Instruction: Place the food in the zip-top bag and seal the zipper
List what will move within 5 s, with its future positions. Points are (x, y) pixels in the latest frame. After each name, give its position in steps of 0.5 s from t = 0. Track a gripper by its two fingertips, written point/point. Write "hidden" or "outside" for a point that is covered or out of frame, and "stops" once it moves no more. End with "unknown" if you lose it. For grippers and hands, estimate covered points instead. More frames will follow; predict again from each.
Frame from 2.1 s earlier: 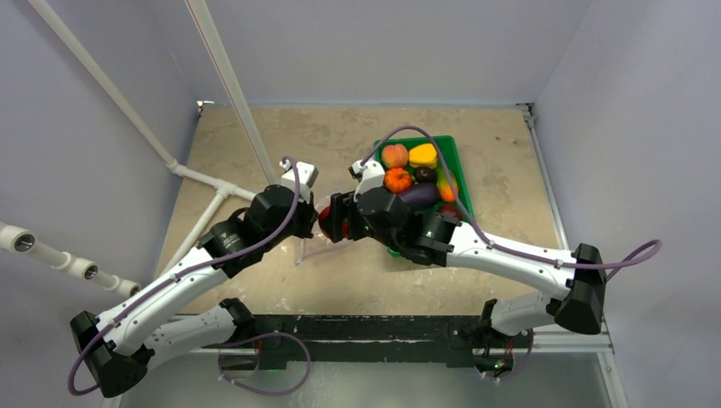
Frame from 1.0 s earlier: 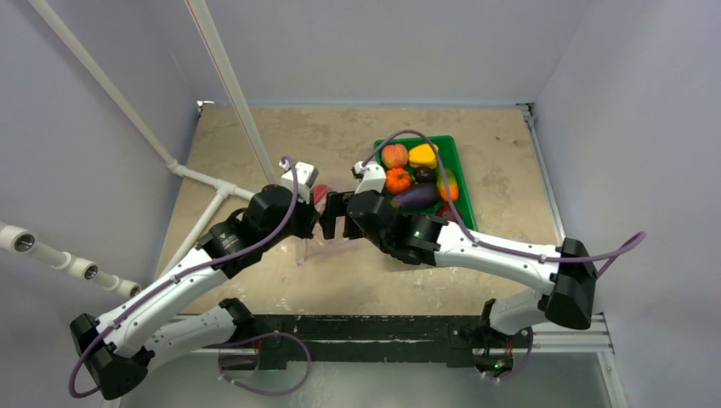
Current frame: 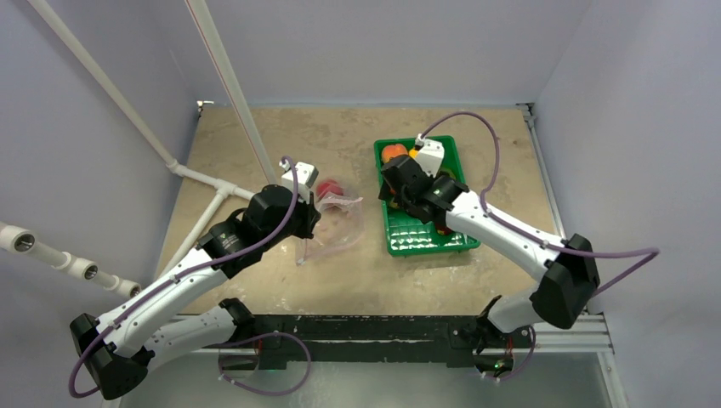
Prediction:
dark red apple: (446, 222) (446, 222) (446, 222) (444, 222) (440, 221) (435, 220) (428, 212) (407, 201) (367, 202) (345, 284) (392, 406)
robot's right gripper: (390, 189)/(422, 197) (407, 207)/(437, 218) (435, 200)/(463, 216) (435, 200)/(461, 216) (433, 204)/(455, 217) (430, 204)/(448, 214) (428, 195)/(446, 205) (400, 177)/(419, 183) (362, 184)/(381, 183) (345, 197)/(345, 197) (339, 205)/(341, 204)

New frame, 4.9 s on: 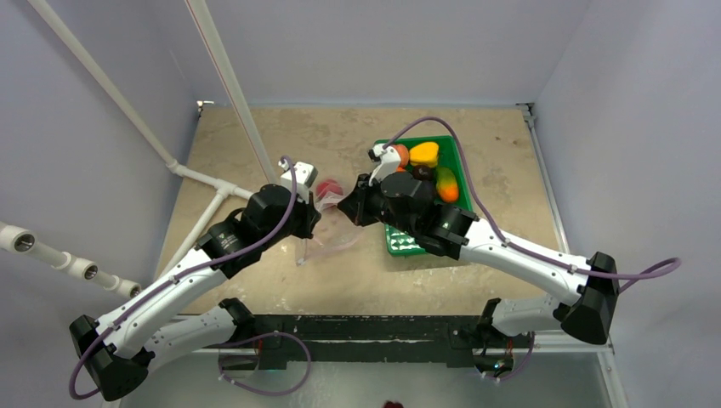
robot's right gripper: (339, 204)/(340, 204) (348, 224)/(357, 222) (354, 246)/(367, 243) (360, 309)/(376, 302) (372, 368)/(397, 358) outside/(410, 401) outside outside outside outside/(384, 405) (334, 308)/(362, 309)

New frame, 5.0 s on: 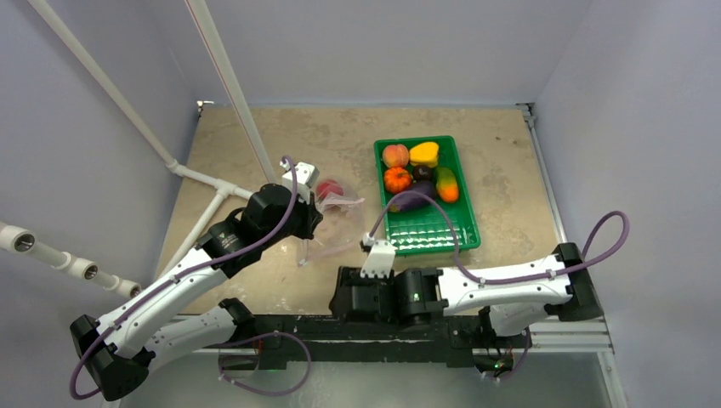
clear zip-top bag: (330, 220) (330, 220) (330, 219) (329, 216) (327, 216) (327, 214) (327, 211) (324, 207) (313, 205) (314, 210) (318, 220)
bright red round fruit: (329, 193) (329, 193) (329, 192) (328, 189) (327, 189) (324, 188) (325, 191) (330, 202) (318, 213) stops
dark red apple: hidden hidden hidden (343, 214) (337, 214) (332, 213) (325, 215) (317, 220) (299, 234) (289, 237) (289, 238)
robot's left gripper: (322, 215)/(322, 215) (322, 215)/(322, 215) (322, 214)/(322, 214) (321, 210)/(321, 210) (322, 210)/(322, 210) (319, 208)/(319, 208) (324, 208)/(324, 208) (313, 179)/(313, 179) (297, 172)/(297, 172) (310, 180)/(310, 180) (324, 193)/(324, 193)
robot's right gripper: (334, 303)/(361, 304) (337, 213)/(364, 216) (328, 206)/(355, 206) (327, 212)/(352, 211) (325, 210)/(349, 209) (321, 211)/(353, 210) (326, 198)/(359, 197) (360, 168)/(392, 175) (383, 170)/(413, 180) (396, 179)/(423, 193) (402, 184)/(426, 201)

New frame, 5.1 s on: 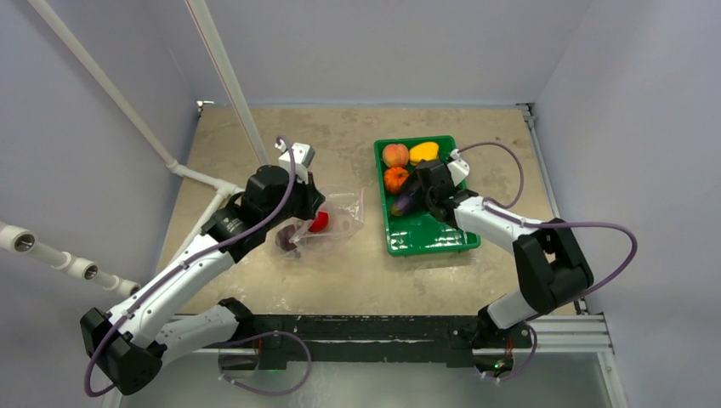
purple eggplant: (410, 200) (411, 202) (417, 190) (398, 174) (379, 173) (362, 183) (349, 207) (338, 221) (329, 224) (324, 229) (318, 239)
robot's right gripper: (405, 185)/(427, 203) (408, 188)/(426, 204) (413, 178)/(430, 191) (391, 164)/(414, 168) (372, 167)/(395, 155) (348, 192)/(368, 171) (341, 221)/(358, 195) (333, 240)/(345, 212) (322, 235)/(335, 210) (320, 235)/(338, 203) (326, 224)/(346, 191)

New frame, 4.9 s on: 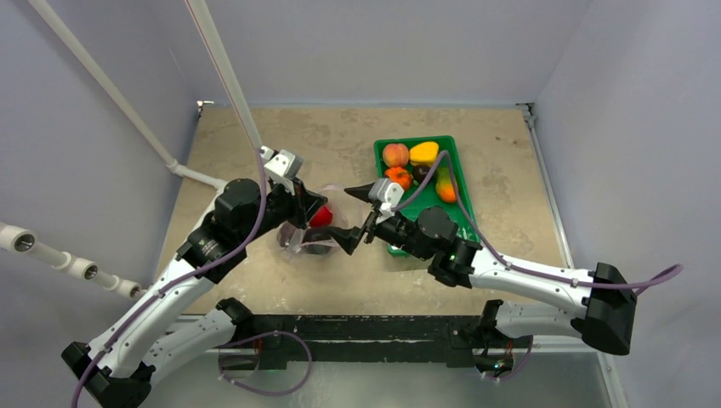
clear zip-top bag: (321, 222) (322, 221) (322, 221) (322, 221) (323, 220) (322, 212) (319, 202) (325, 205) (330, 209) (328, 212) (324, 213)
bright red round fruit: (320, 216) (320, 216) (320, 216) (320, 216) (321, 215) (318, 209) (309, 205) (317, 206) stops
dark red apple: (291, 236) (291, 236) (291, 236) (291, 236) (292, 236) (299, 238) (303, 239) (309, 238) stops
purple eggplant: (319, 239) (315, 240) (315, 240) (314, 240) (317, 239) (320, 232) (319, 227) (328, 225) (330, 233) stops
robot's left gripper: (326, 198)/(326, 198) (326, 198)/(326, 198) (326, 197)/(326, 197) (326, 197)/(326, 197) (326, 198)/(326, 198) (317, 193)/(317, 193) (294, 184)/(294, 184) (300, 189)/(300, 189) (310, 192)/(310, 192) (308, 196)/(308, 196) (305, 197)/(305, 197)
robot's right gripper: (324, 225)/(345, 191) (346, 205)/(371, 183) (349, 218)/(368, 216) (346, 228)/(356, 230) (352, 227)/(352, 227) (352, 183)/(352, 183) (354, 179)/(354, 179) (357, 173)/(360, 173) (366, 148)/(388, 147) (402, 131)/(429, 136) (389, 152)/(416, 157)

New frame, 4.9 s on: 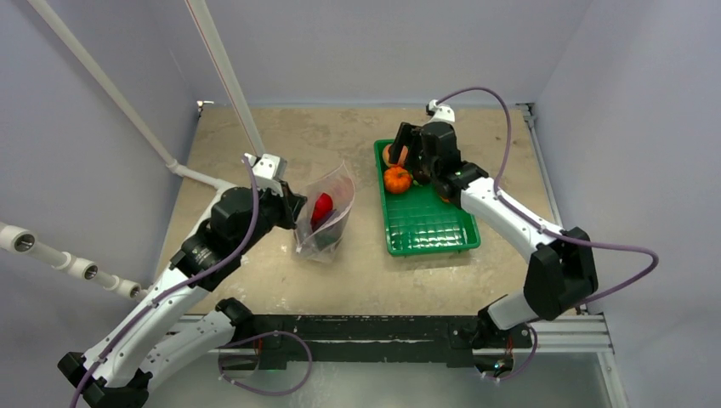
small orange pumpkin: (397, 180) (397, 180) (397, 180) (397, 180) (397, 180) (397, 180) (397, 180) (399, 180) (398, 181) (398, 172) (381, 168)
robot's right gripper: (391, 148)/(418, 153) (388, 165)/(414, 171) (397, 164)/(425, 170) (389, 163)/(418, 161) (383, 160)/(412, 155) (379, 173)/(407, 168) (387, 171)/(414, 167) (386, 173)/(413, 170) (386, 180)/(412, 177) (388, 169)/(414, 167) (366, 160)/(396, 155)

